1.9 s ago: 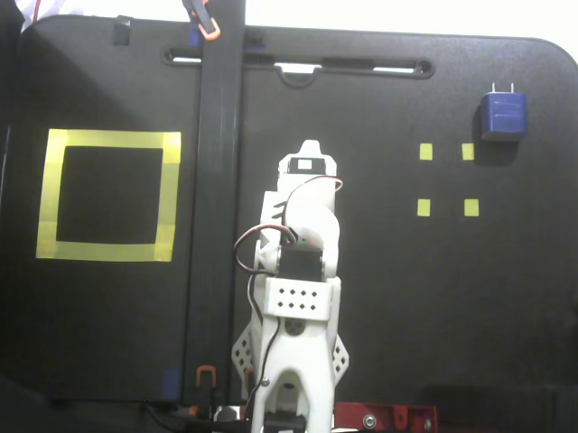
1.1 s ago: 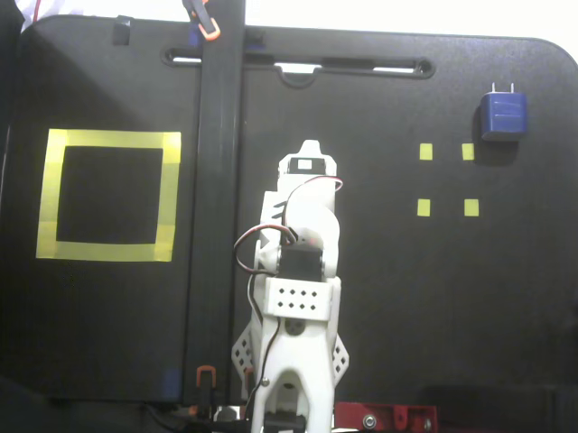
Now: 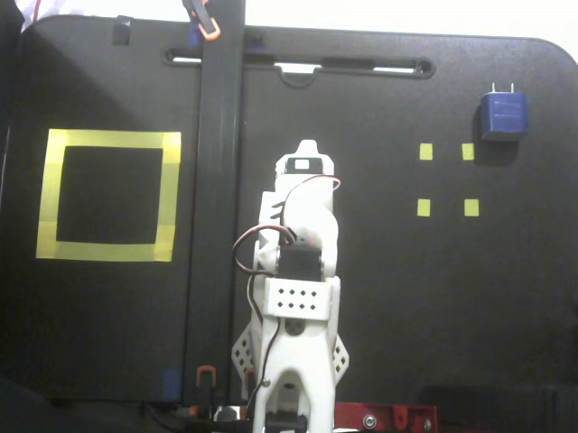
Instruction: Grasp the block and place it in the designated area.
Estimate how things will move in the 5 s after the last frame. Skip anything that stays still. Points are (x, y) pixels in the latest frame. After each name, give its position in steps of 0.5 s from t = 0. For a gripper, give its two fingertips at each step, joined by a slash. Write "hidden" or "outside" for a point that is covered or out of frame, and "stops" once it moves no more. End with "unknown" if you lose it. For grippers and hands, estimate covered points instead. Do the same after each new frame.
gripper: (310, 143)/(310, 143) (310, 143)/(310, 143) (314, 106)/(314, 106) (319, 60)/(319, 60) (335, 60)/(335, 60) (426, 97)/(426, 97) (481, 138)/(481, 138) (479, 136)/(479, 136) (527, 64)/(527, 64) (558, 54)/(558, 54) (544, 77)/(544, 77)

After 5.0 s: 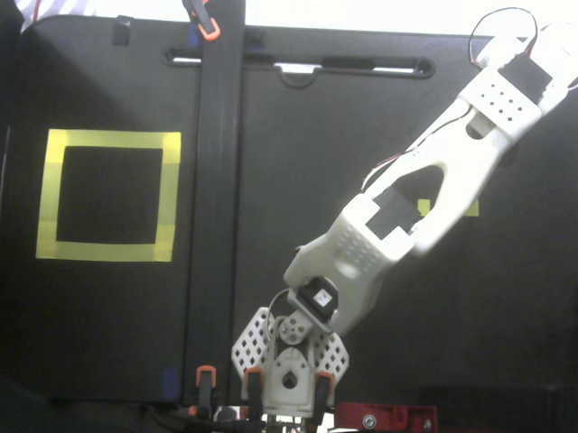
gripper: (542, 79)/(542, 79) (537, 85)/(537, 85) (553, 86)/(553, 86) (543, 84)/(543, 84) (541, 78)/(541, 78) (536, 93)/(533, 93) (550, 96)/(473, 94) (557, 95)/(474, 91) (548, 107)/(470, 102) (540, 116)/(466, 109) (537, 116)/(463, 109)

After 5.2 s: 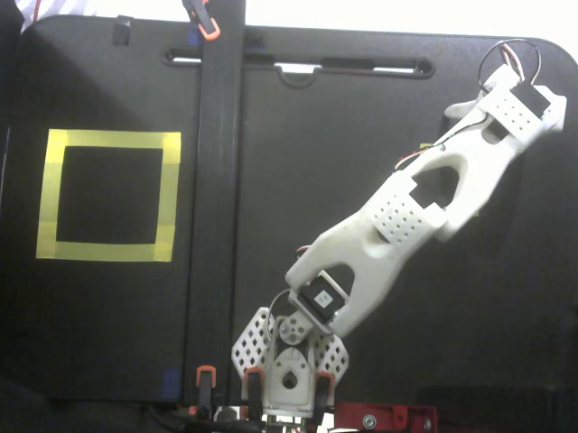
blue wall charger: hidden hidden hidden hidden hidden hidden (479, 110) (445, 119) (397, 142) (387, 147) (363, 137)
gripper: (537, 116)/(463, 109) (532, 117)/(470, 111) (530, 119)/(487, 115) (528, 121)/(487, 117) (526, 123)/(484, 116) (523, 107)/(480, 99) (515, 99)/(470, 90) (469, 108)/(423, 98) (422, 131)/(377, 124) (410, 142)/(366, 134) (375, 126)/(331, 120)

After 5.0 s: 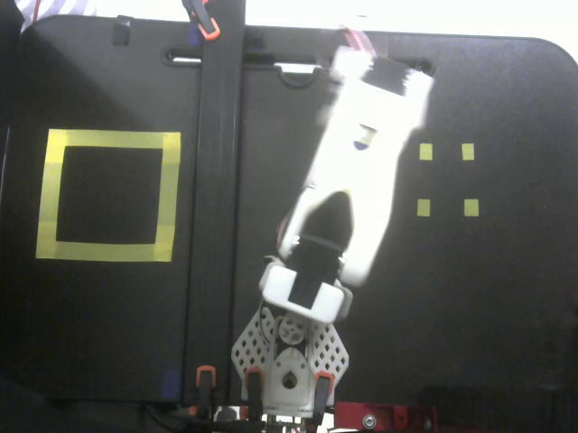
blue wall charger: (363, 137) (271, 141) (191, 147) (161, 162) (131, 177) (125, 183) (124, 186) stops
gripper: (375, 126)/(331, 120) (287, 113)/(243, 110) (200, 145)/(155, 144) (158, 167)/(113, 167) (156, 169)/(111, 167) (149, 176)/(107, 172) (149, 183)/(108, 180) (150, 184)/(98, 181) (150, 185)/(74, 183) (150, 174)/(69, 170) (155, 163)/(67, 156)

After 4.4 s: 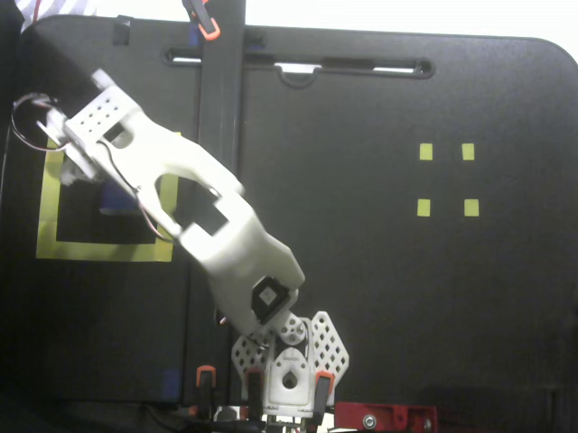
gripper: (150, 179)/(71, 177) (155, 163)/(67, 156) (156, 163)/(115, 159) (151, 157)/(150, 157) (152, 152)/(152, 151) (183, 133)/(183, 133) (284, 105)/(284, 105) (346, 103)/(346, 103) (340, 83)/(340, 83) (327, 79)/(327, 79) (314, 107)/(314, 107)

